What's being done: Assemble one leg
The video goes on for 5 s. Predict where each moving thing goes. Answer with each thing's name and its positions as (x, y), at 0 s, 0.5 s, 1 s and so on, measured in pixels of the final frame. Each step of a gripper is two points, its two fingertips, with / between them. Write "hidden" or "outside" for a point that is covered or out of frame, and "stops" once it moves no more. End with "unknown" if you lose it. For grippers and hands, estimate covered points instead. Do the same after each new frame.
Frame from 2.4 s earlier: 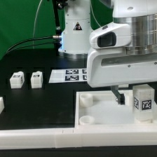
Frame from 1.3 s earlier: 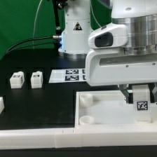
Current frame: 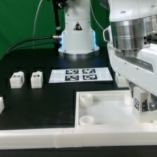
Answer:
gripper: (140, 101)/(148, 106) (131, 99)/outside (127, 104)/outside (126, 106)/outside (134, 105)/(149, 103) (133, 104)/(148, 104) (136, 102)/(148, 106) (142, 102)/(149, 107) (139, 99)/(153, 110) (132, 96)/outside (127, 100)/outside

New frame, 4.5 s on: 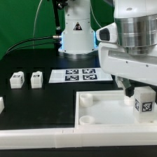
gripper: (132, 96)/outside (127, 100)/outside (130, 102)/(156, 99) (136, 102)/(150, 100) (136, 101)/(151, 101) (138, 99)/(151, 103) (144, 99)/(148, 105) (145, 96)/(149, 108) (139, 96)/(155, 109) (129, 99)/outside (127, 99)/outside

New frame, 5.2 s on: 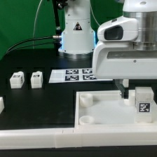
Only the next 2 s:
white table leg with tags: (144, 105) (145, 105) (145, 105) (133, 104) (127, 104)
white square tabletop: (116, 111) (116, 111) (116, 111) (107, 108) (102, 106)
gripper: (130, 98)/outside (134, 98)/(156, 98) (137, 98)/(152, 98) (129, 97)/(144, 100) (119, 95)/(136, 102)

